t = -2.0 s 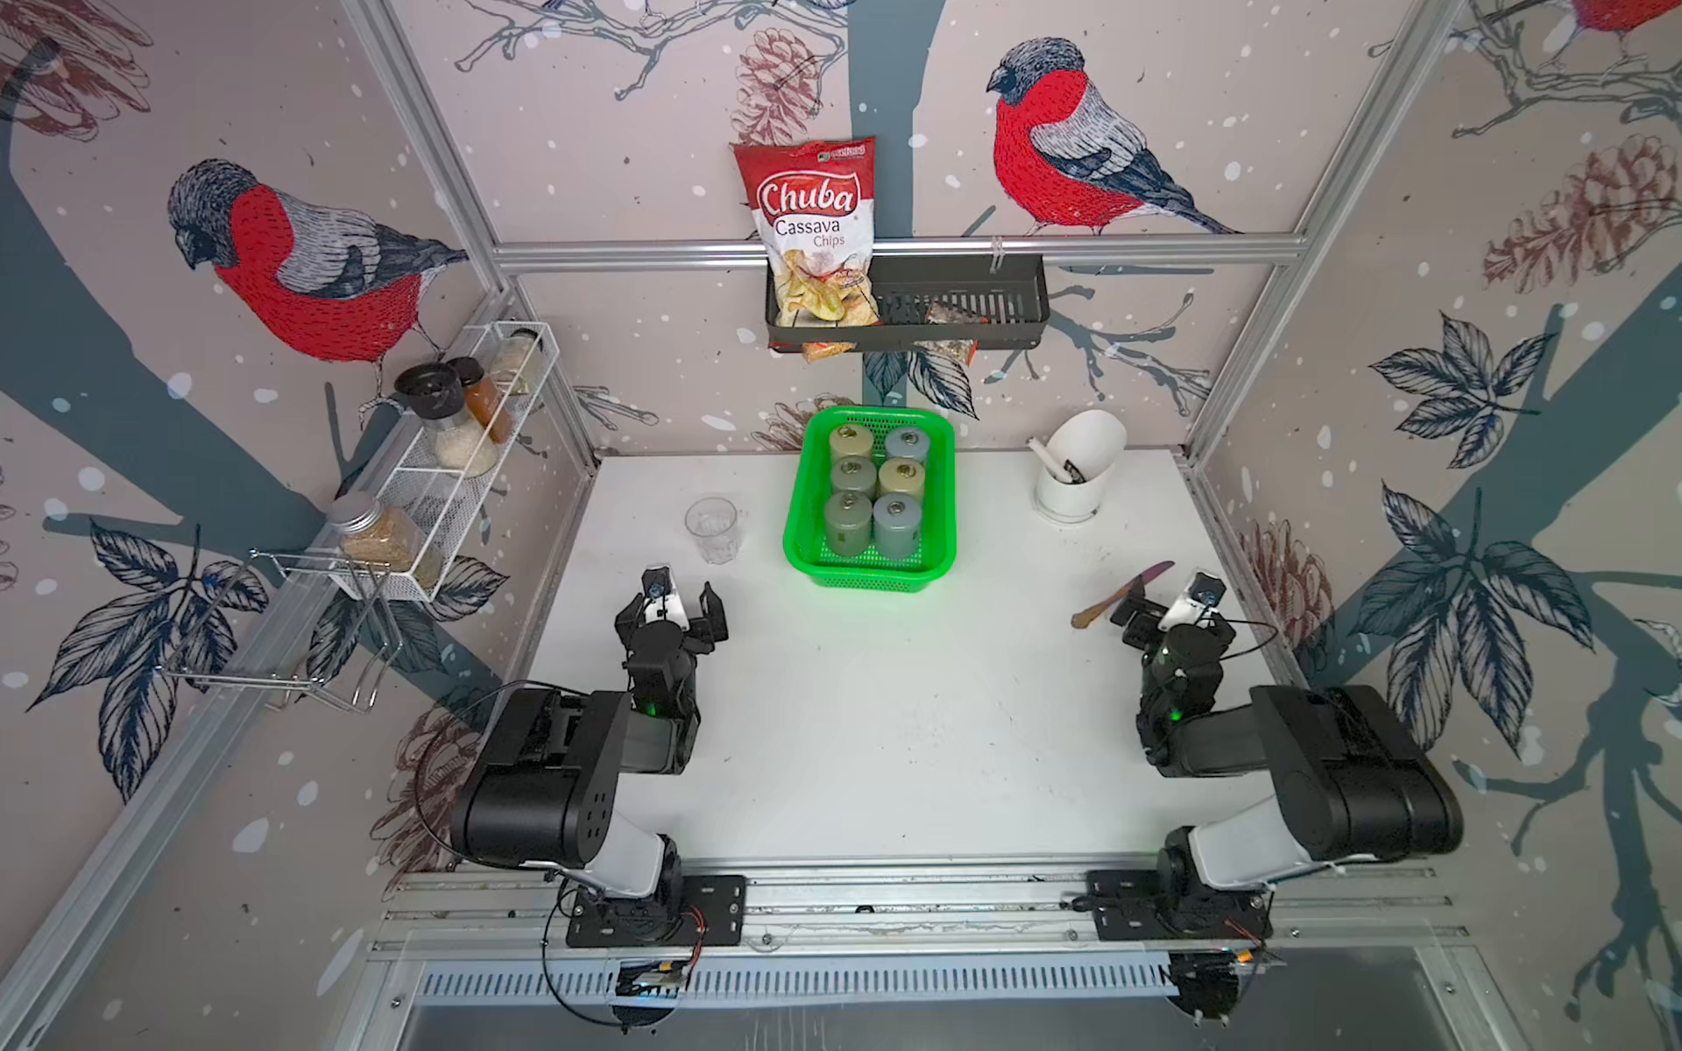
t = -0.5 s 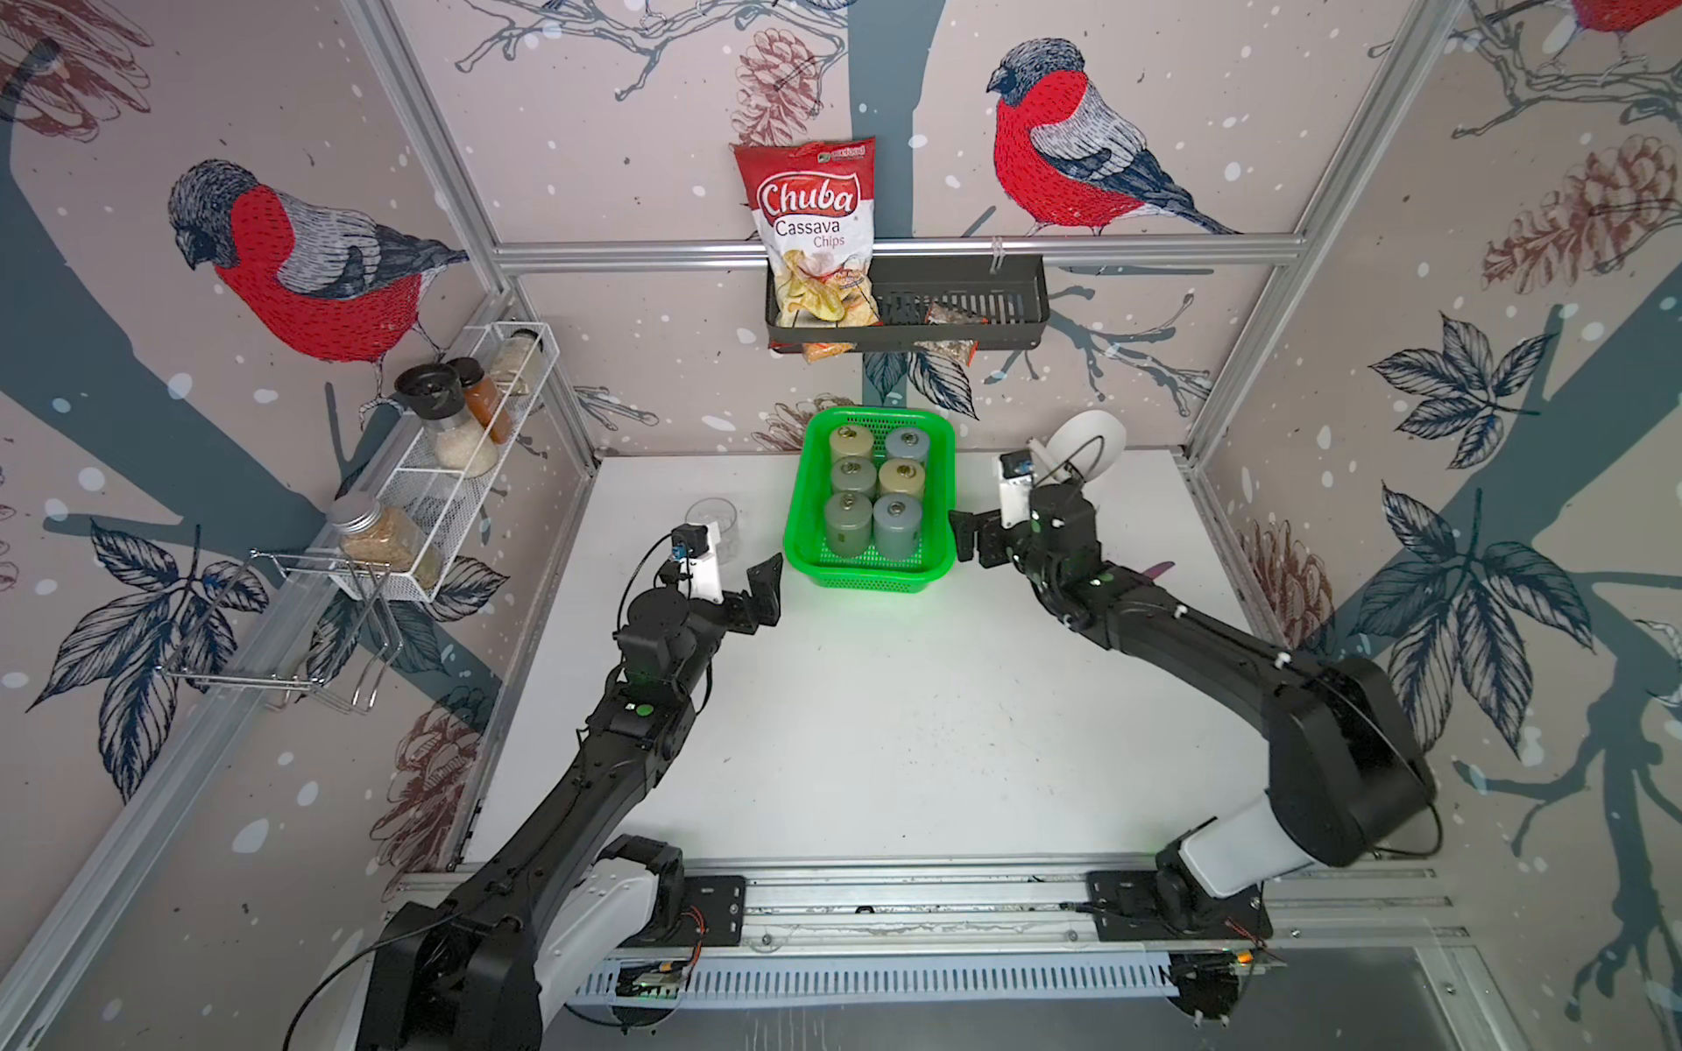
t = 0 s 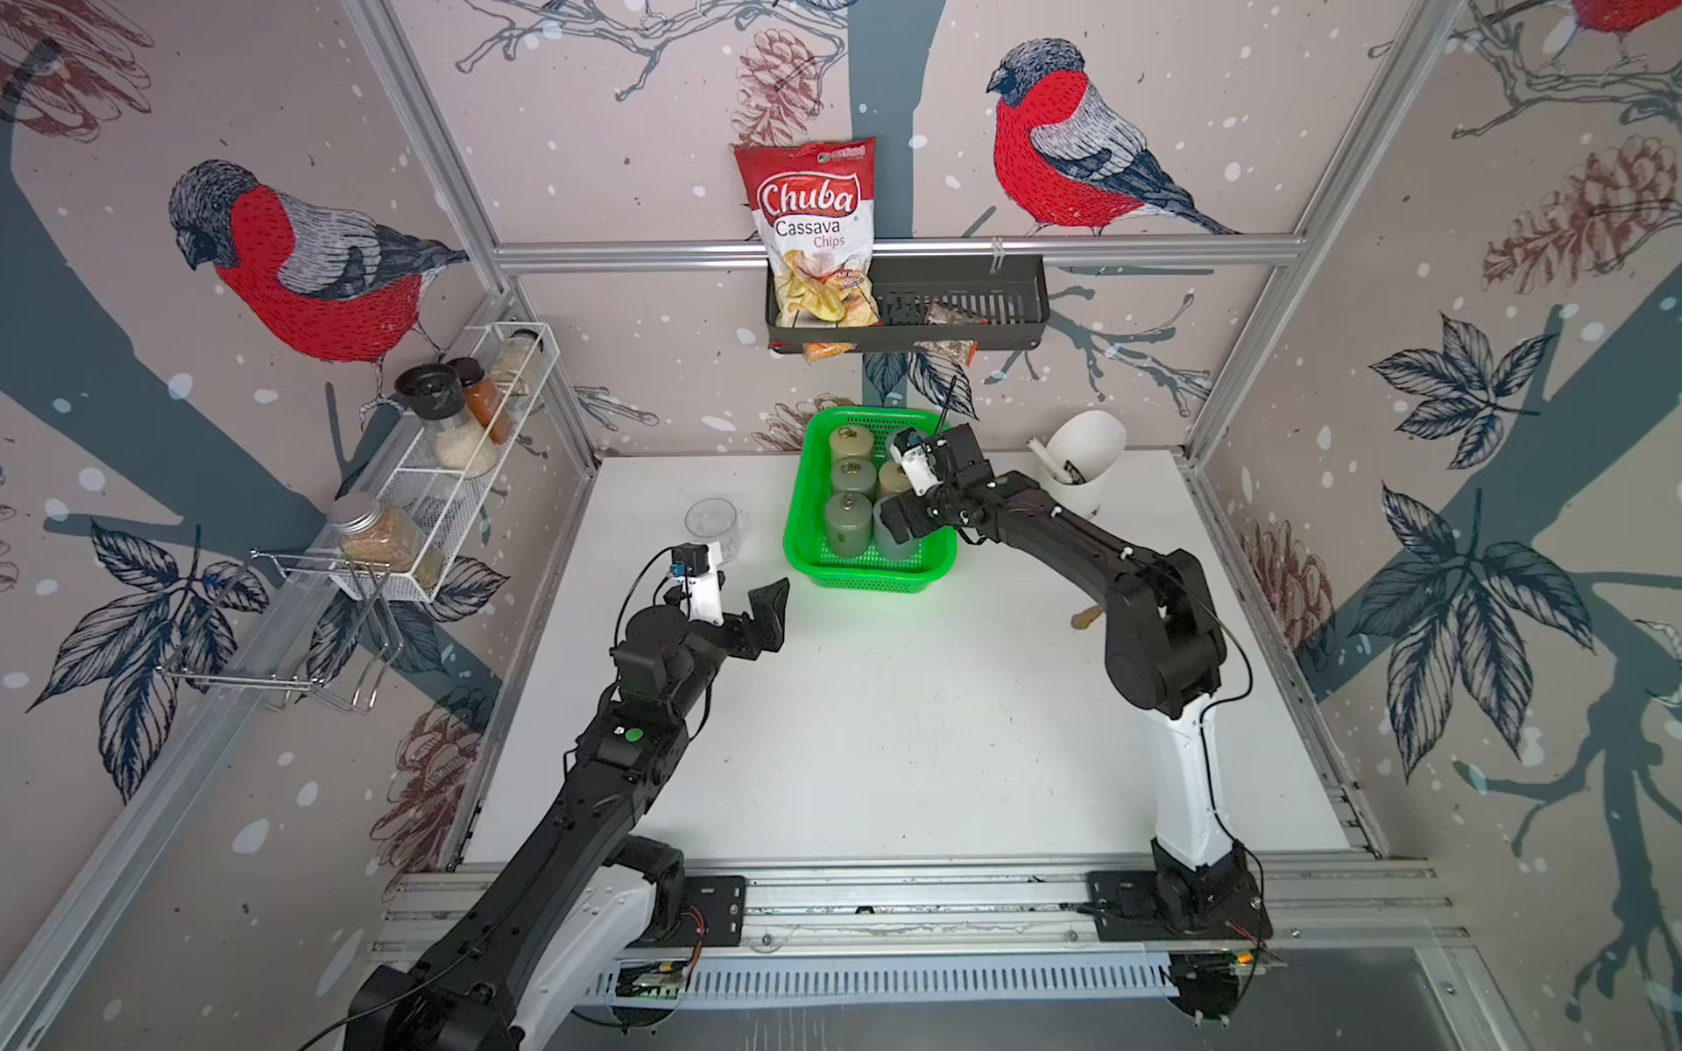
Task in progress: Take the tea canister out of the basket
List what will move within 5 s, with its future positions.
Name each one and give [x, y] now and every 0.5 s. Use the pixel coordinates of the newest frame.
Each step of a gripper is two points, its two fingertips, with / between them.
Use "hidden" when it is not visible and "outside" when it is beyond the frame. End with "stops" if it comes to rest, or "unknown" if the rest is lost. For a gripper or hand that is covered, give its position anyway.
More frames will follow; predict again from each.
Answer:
blue-grey tea canister: [896, 528] [896, 528] [896, 528] [894, 526] [875, 515] [840, 553] [803, 603] [794, 623] stops
robot's left gripper: [724, 574]/[785, 581] [723, 578]/[785, 584] [721, 579]/[783, 584] [720, 578]/[782, 583] [710, 570]/[774, 571] [672, 578]/[739, 566] [660, 591]/[725, 573] [662, 594]/[727, 576] [664, 594]/[728, 577] [670, 593]/[735, 577] [731, 588]/[791, 591]
robot's right gripper: [881, 518]/[929, 494] [876, 534]/[919, 507] [874, 530]/[908, 507] [880, 537]/[915, 513] [863, 513]/[902, 481] [777, 613]/[808, 568] [770, 636]/[802, 595] [777, 638]/[809, 599] [774, 643]/[813, 597] [813, 546]/[859, 512] [832, 508]/[884, 489]

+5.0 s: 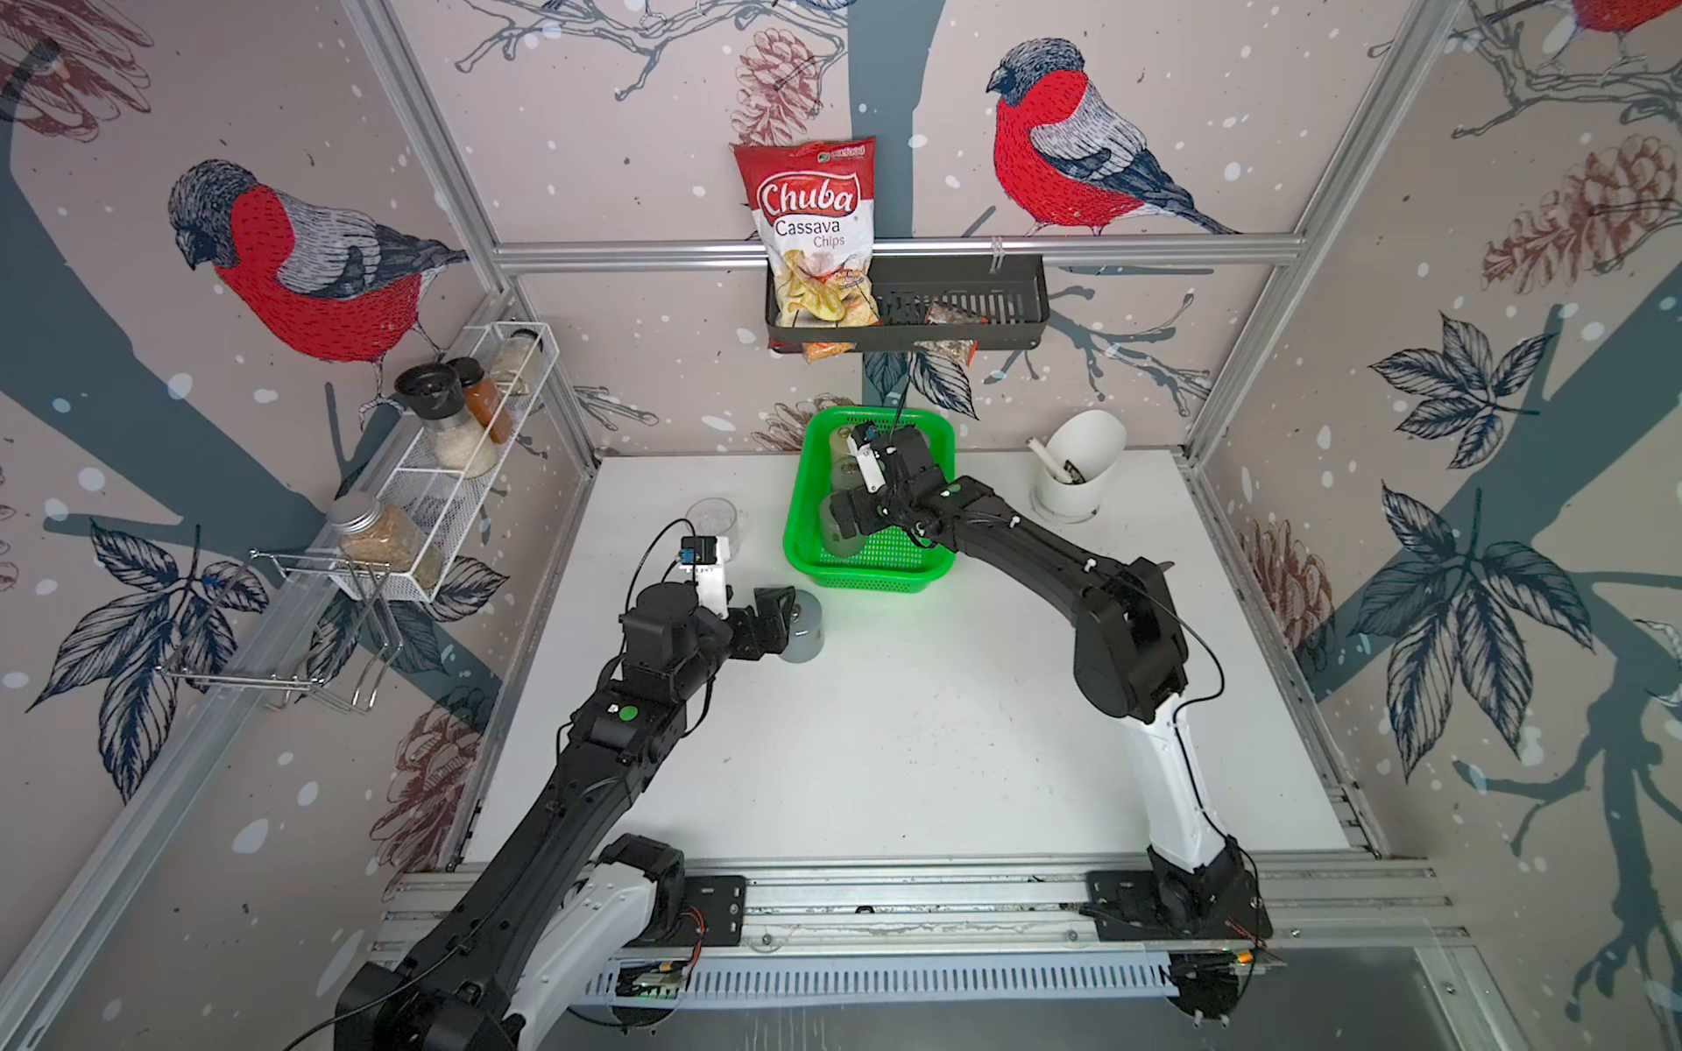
green tea canister: [841, 523] [841, 523] [841, 523] [841, 523] [841, 523] [836, 518] [847, 540] [860, 603] [857, 619] stops
robot's right gripper: [832, 508]/[883, 488] [823, 518]/[873, 500] [813, 521]/[862, 504] [818, 524]/[860, 509] [818, 531]/[858, 513] [815, 521]/[857, 497] [827, 545]/[871, 513] [841, 616]/[882, 582] [837, 634]/[877, 601] stops

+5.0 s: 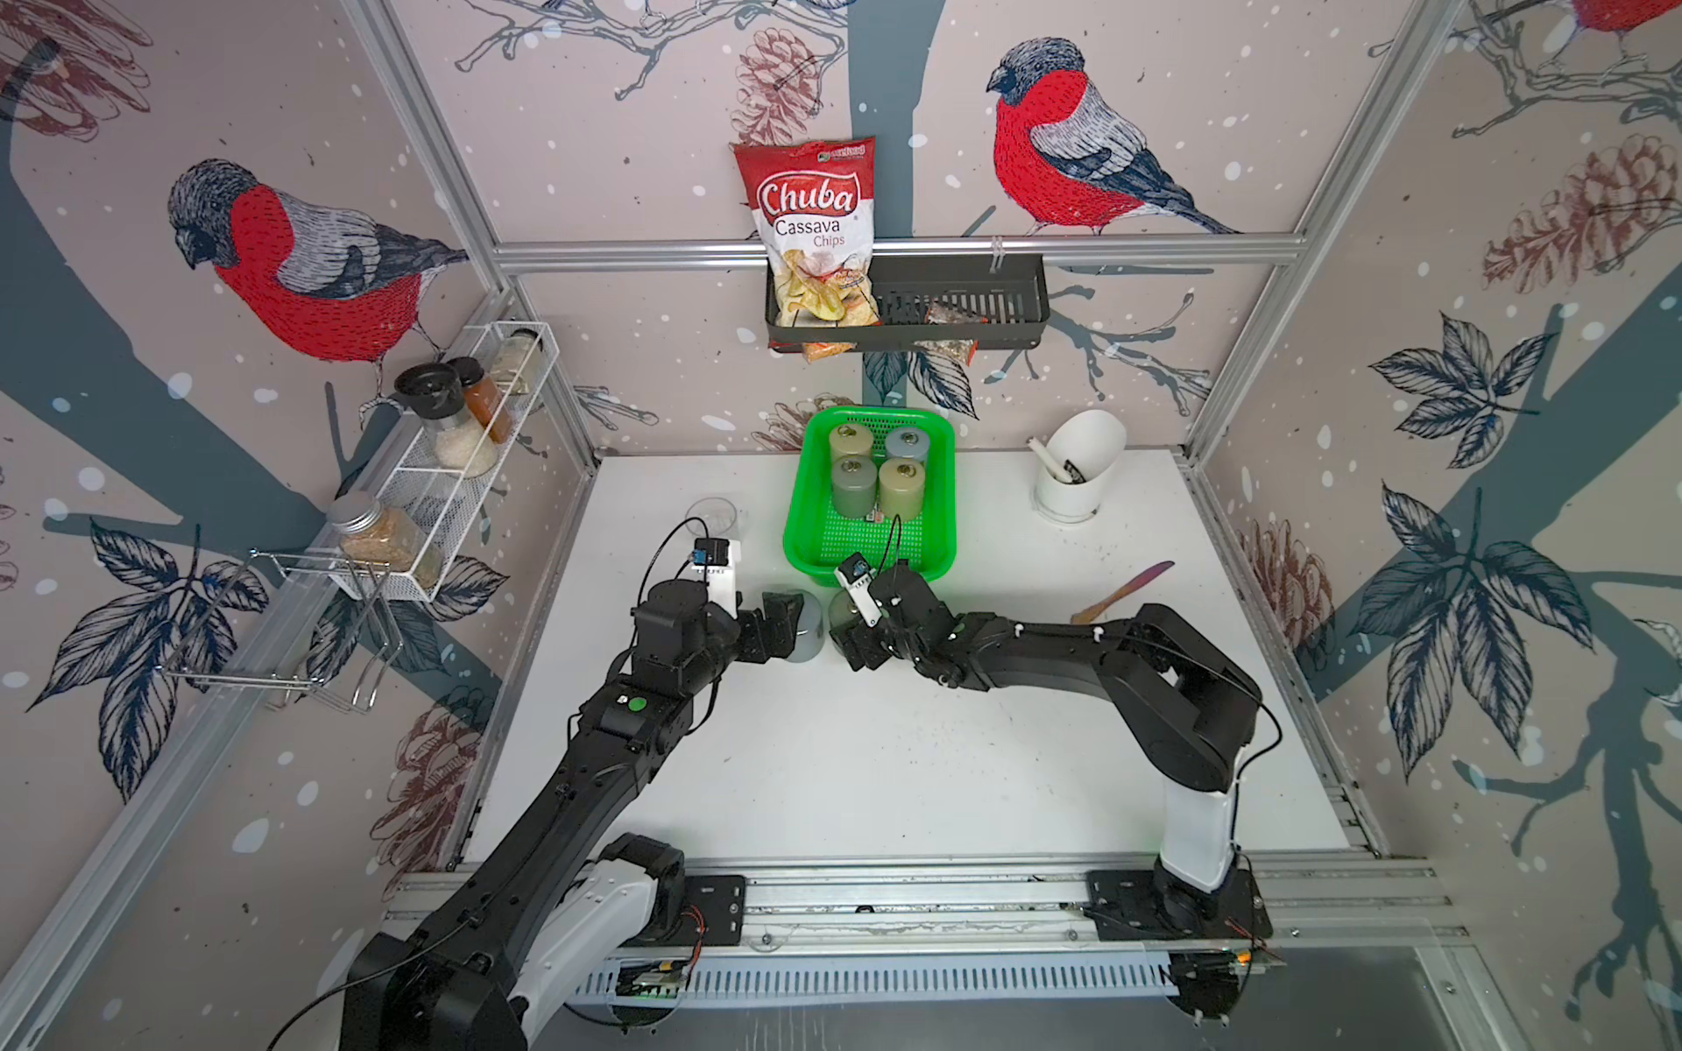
yellow tea canister: [901, 489] [901, 489] [901, 489] [901, 489] [901, 489] [901, 489] [901, 489] [901, 490] [894, 503] [878, 528] [876, 532]
robot's right gripper: [833, 633]/[873, 602] [831, 633]/[878, 596] [853, 565]/[905, 534] [861, 494]/[915, 478] [878, 493]/[926, 475] [878, 492]/[923, 470] [877, 491]/[919, 464] [881, 492]/[914, 467] [879, 512]/[912, 485] [857, 546]/[891, 516] [852, 543]/[891, 512]

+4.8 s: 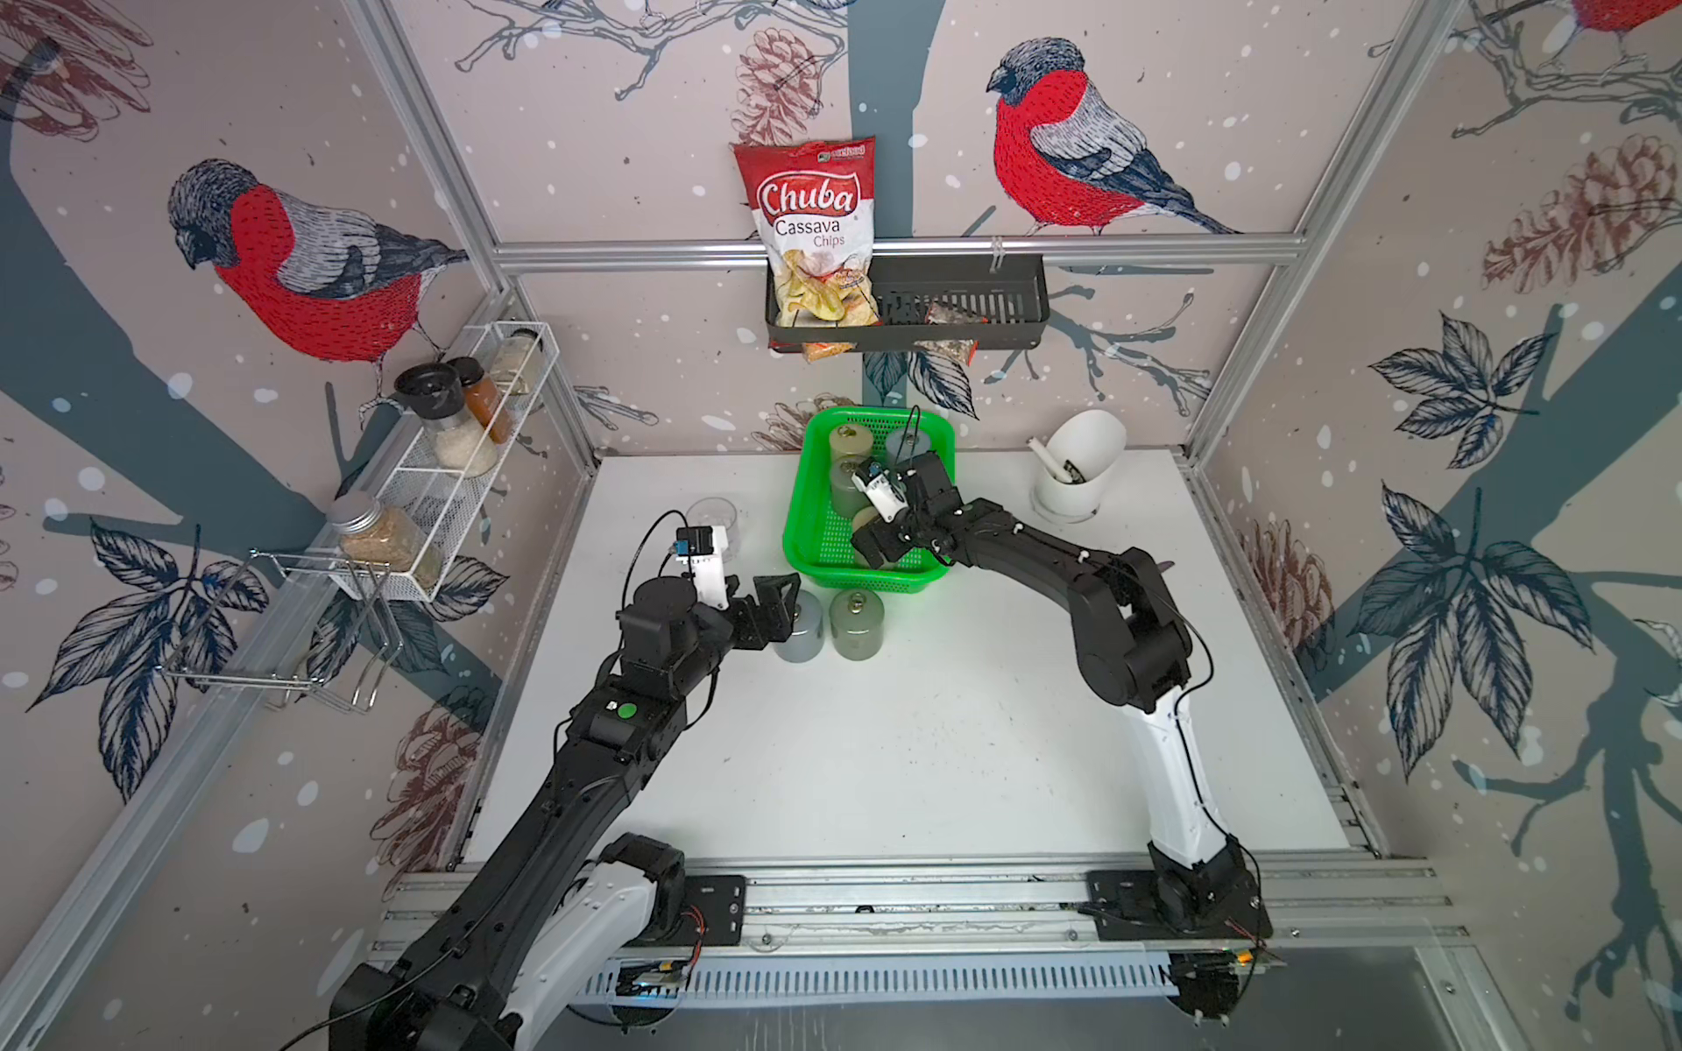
yellow tea canister: [875, 533] [878, 531] [902, 491] [940, 563] [930, 606] [923, 619] stops
robot's left gripper: [739, 579]/[797, 578] [740, 581]/[798, 580] [751, 580]/[808, 581] [814, 598]/[867, 610] [820, 596]/[875, 608] [815, 594]/[870, 605] [815, 591]/[870, 603] [815, 589]/[871, 600] [775, 561]/[834, 562] [752, 540]/[810, 535] [752, 557]/[810, 552]
robot's right gripper: [852, 543]/[892, 511] [857, 542]/[889, 517] [871, 494]/[910, 465] [922, 574]/[964, 542] [904, 618]/[945, 588] [898, 622]/[939, 595] [898, 626]/[939, 598] [890, 615]/[940, 583] [896, 534]/[951, 505] [861, 479]/[910, 455] [838, 477]/[885, 458]

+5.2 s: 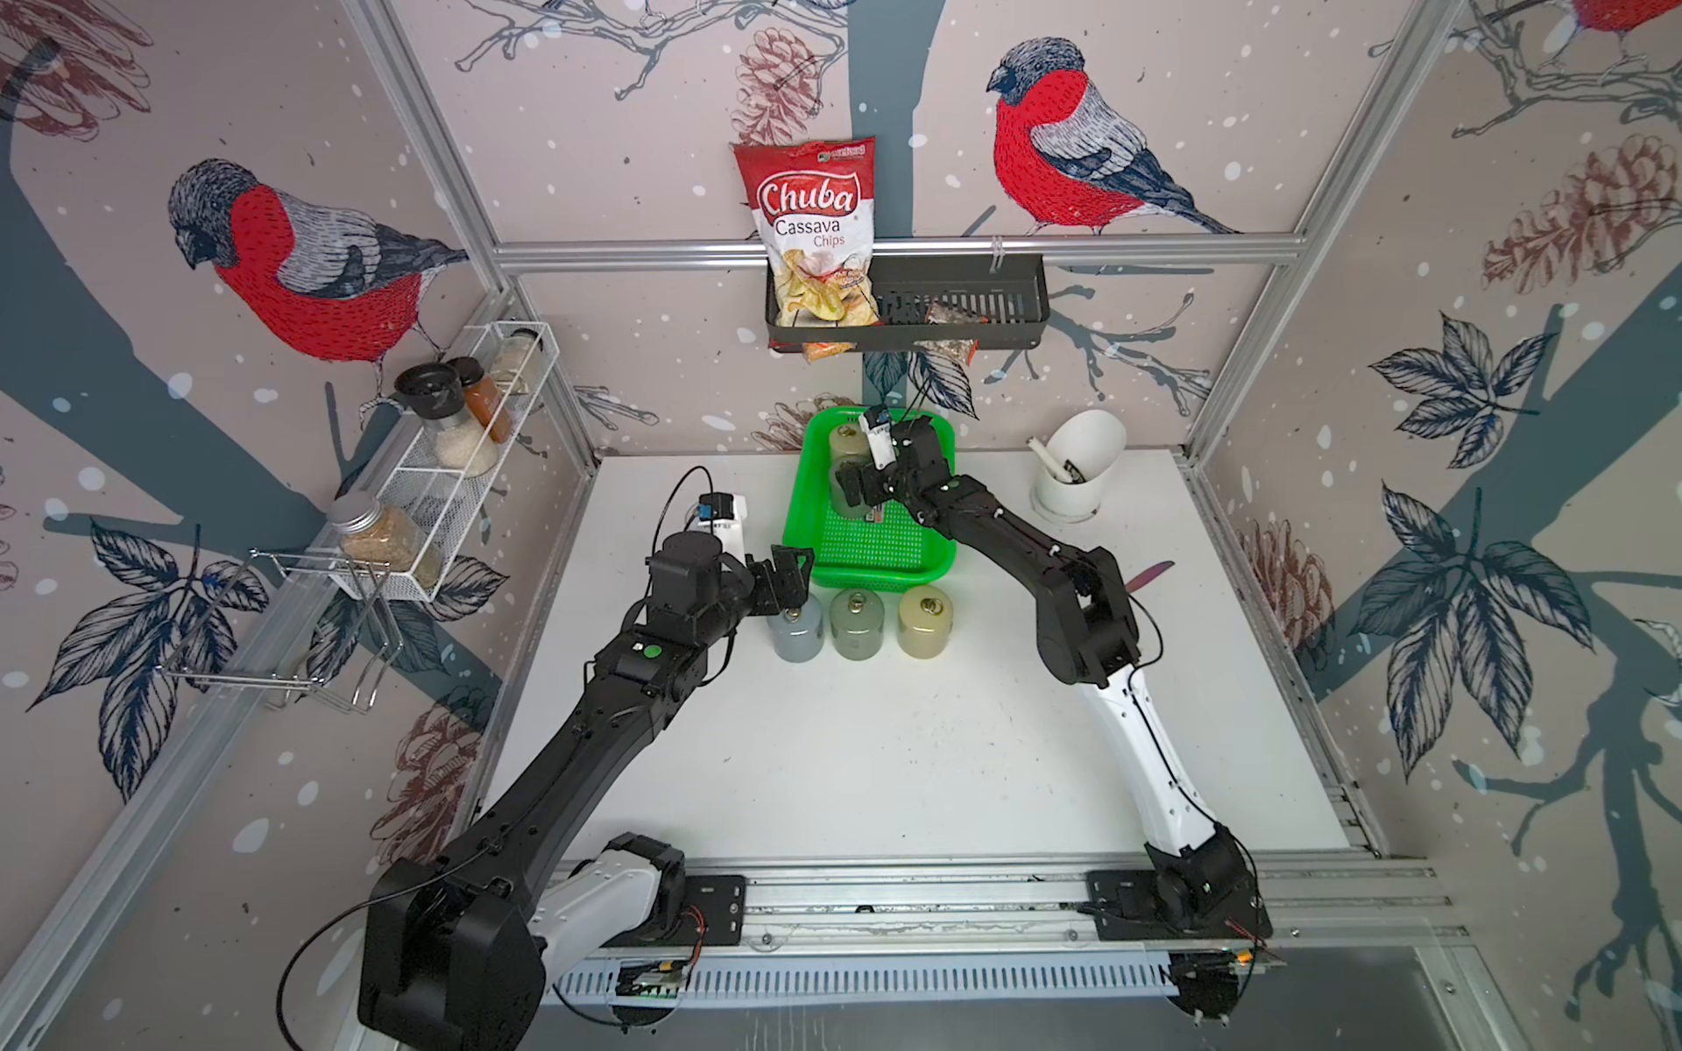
green tea canister: [851, 486] [851, 486] [851, 486] [851, 486] [851, 494] [868, 510] [913, 552] [959, 594] [953, 645] [943, 666] [938, 673]
robot's left gripper: [753, 558]/[811, 553] [756, 560]/[814, 557] [756, 559]/[814, 558] [756, 559]/[814, 558] [754, 559]/[813, 558] [756, 553]/[813, 556] [805, 561]/[861, 574] [842, 588]/[896, 607] stops
robot's right gripper: [835, 475]/[882, 457] [831, 482]/[877, 464] [824, 487]/[868, 468] [826, 484]/[863, 469] [828, 495]/[867, 477] [842, 509]/[881, 486] [887, 482]/[935, 453] [933, 603]/[980, 569] [920, 664]/[963, 635] [917, 678]/[960, 650] [916, 680]/[960, 654]

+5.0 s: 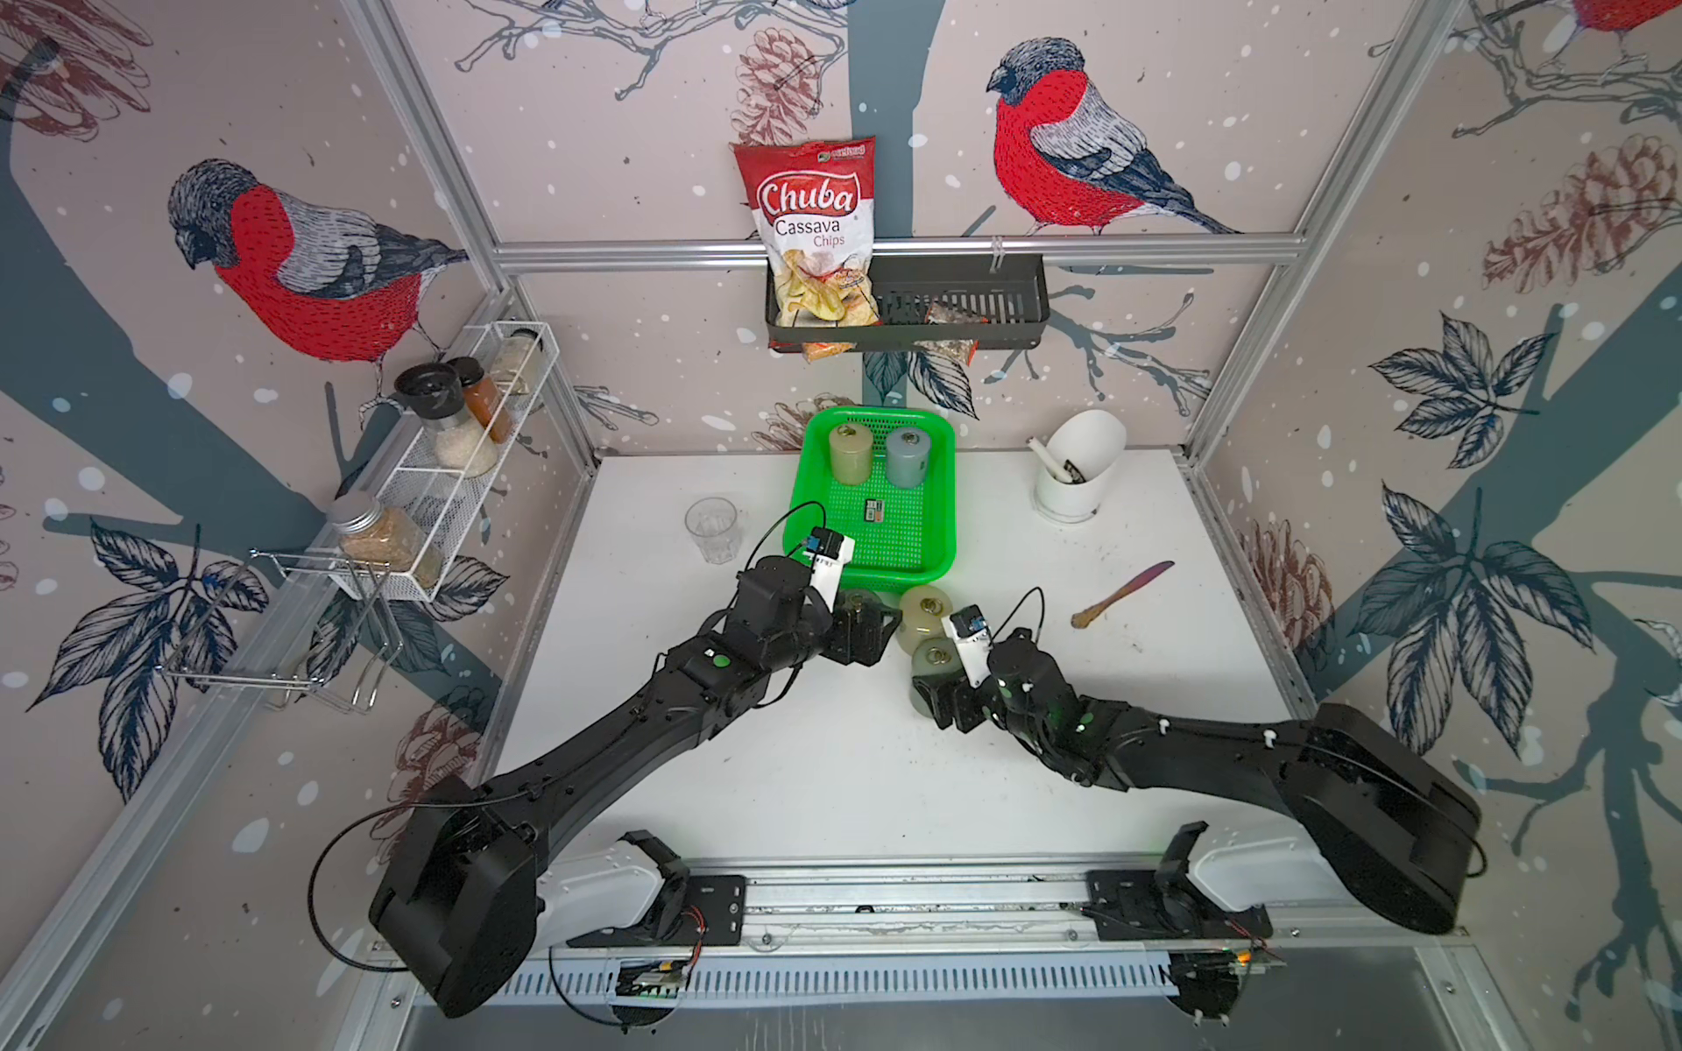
robot's left gripper: [846, 598]/[900, 616] [846, 599]/[900, 616] [847, 600]/[901, 617] [826, 568]/[884, 578] [805, 545]/[862, 547] [782, 553]/[841, 555] [783, 561]/[842, 563] [777, 562]/[836, 564] stops
robot's right gripper: [916, 680]/[960, 654] [914, 679]/[958, 653] [909, 679]/[962, 648] [911, 645]/[967, 611] [894, 479]/[952, 460] [893, 468]/[944, 454] [885, 462]/[933, 446] [881, 459]/[928, 442] [880, 461]/[926, 439] [880, 479]/[913, 457] [886, 478]/[931, 453]

